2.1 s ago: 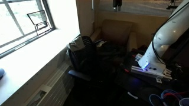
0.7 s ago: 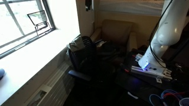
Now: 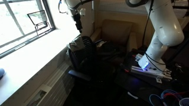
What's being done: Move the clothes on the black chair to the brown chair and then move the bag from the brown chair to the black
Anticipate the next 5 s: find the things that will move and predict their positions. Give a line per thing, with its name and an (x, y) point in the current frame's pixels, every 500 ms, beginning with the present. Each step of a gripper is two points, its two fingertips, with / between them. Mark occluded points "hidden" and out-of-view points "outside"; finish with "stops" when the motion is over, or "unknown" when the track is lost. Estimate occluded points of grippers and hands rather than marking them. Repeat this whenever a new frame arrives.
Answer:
light grey garment: (76, 45) (76, 45) (76, 45) (76, 45) (76, 46) (76, 45) (77, 42) (78, 39) (83, 35) (88, 32) (94, 29)
gripper: (81, 28)/(81, 32) (80, 32)/(80, 35) (79, 39)/(79, 42) (79, 41)/(78, 44) (79, 42)/(76, 46) (79, 43)/(76, 45) (78, 44)/(78, 44) (79, 32)/(79, 32) (85, 18)/(85, 18) (87, 16)/(86, 16) (102, 19)/(102, 19)

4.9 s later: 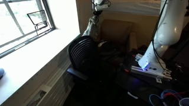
light grey garment: (92, 29) (98, 31) (105, 33) (115, 35) (124, 36) (122, 44) stops
gripper: (97, 17)/(97, 17) (109, 25)/(109, 25) (114, 23)/(114, 23) (130, 22)/(129, 22) (128, 22)/(128, 22) (128, 25)/(124, 25) (128, 24)/(122, 24) (118, 19)/(112, 20) (111, 16)/(104, 17) (103, 20)/(97, 21) (94, 27)/(89, 28)

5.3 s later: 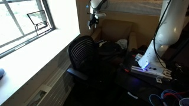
gripper: (95, 27)/(90, 29) (91, 33)/(87, 35) (89, 39)/(86, 43) (90, 47)/(89, 51) (96, 55)/(95, 59) (96, 56)/(95, 60) (97, 62)/(94, 68) (99, 62)/(96, 69) (99, 65)/(95, 70) (102, 66)/(98, 70) (101, 63)/(96, 66)

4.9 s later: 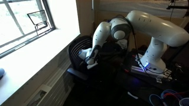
dark navy garment: (101, 66) (101, 66) (101, 66) (101, 66) (101, 66) (101, 66) (101, 66) (101, 65) (103, 64) (107, 63) (108, 61)
gripper: (100, 64)/(95, 67) (102, 62)/(97, 65) (98, 61)/(94, 64) (96, 60)/(92, 64) (92, 62)/(88, 66) (92, 62)/(88, 66) (91, 64)/(90, 65) (91, 56)/(91, 56) (97, 47)/(97, 47) (115, 44)/(115, 44) (119, 43)/(118, 43)

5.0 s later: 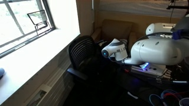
dark navy garment: (108, 61) (112, 58) (114, 56) (121, 52) (127, 49) (131, 47) (134, 45) (133, 44) (132, 44) (131, 42) (129, 39)
gripper: (119, 43)/(118, 43) (129, 40)/(129, 40) (130, 41)/(130, 41) (138, 37)/(138, 37) (144, 38)/(144, 38) (153, 33)/(153, 33) (160, 28)/(160, 28) (155, 27)/(155, 27) (153, 24)/(153, 24) (144, 22)/(144, 22) (141, 18)/(141, 18)

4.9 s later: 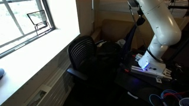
dark navy garment: (129, 40) (129, 38) (128, 37) (127, 38) (126, 37) (124, 38) (124, 40) (122, 45) (121, 48) stops
gripper: (141, 18)/(141, 18) (139, 19)/(139, 19) (135, 16)/(136, 16) (138, 14)/(138, 14) (135, 11)/(135, 11) (129, 14)/(129, 14) (129, 14)/(130, 15) (125, 19)/(128, 21) (124, 19)/(128, 21) (112, 23)/(117, 25) (112, 26)/(116, 27)

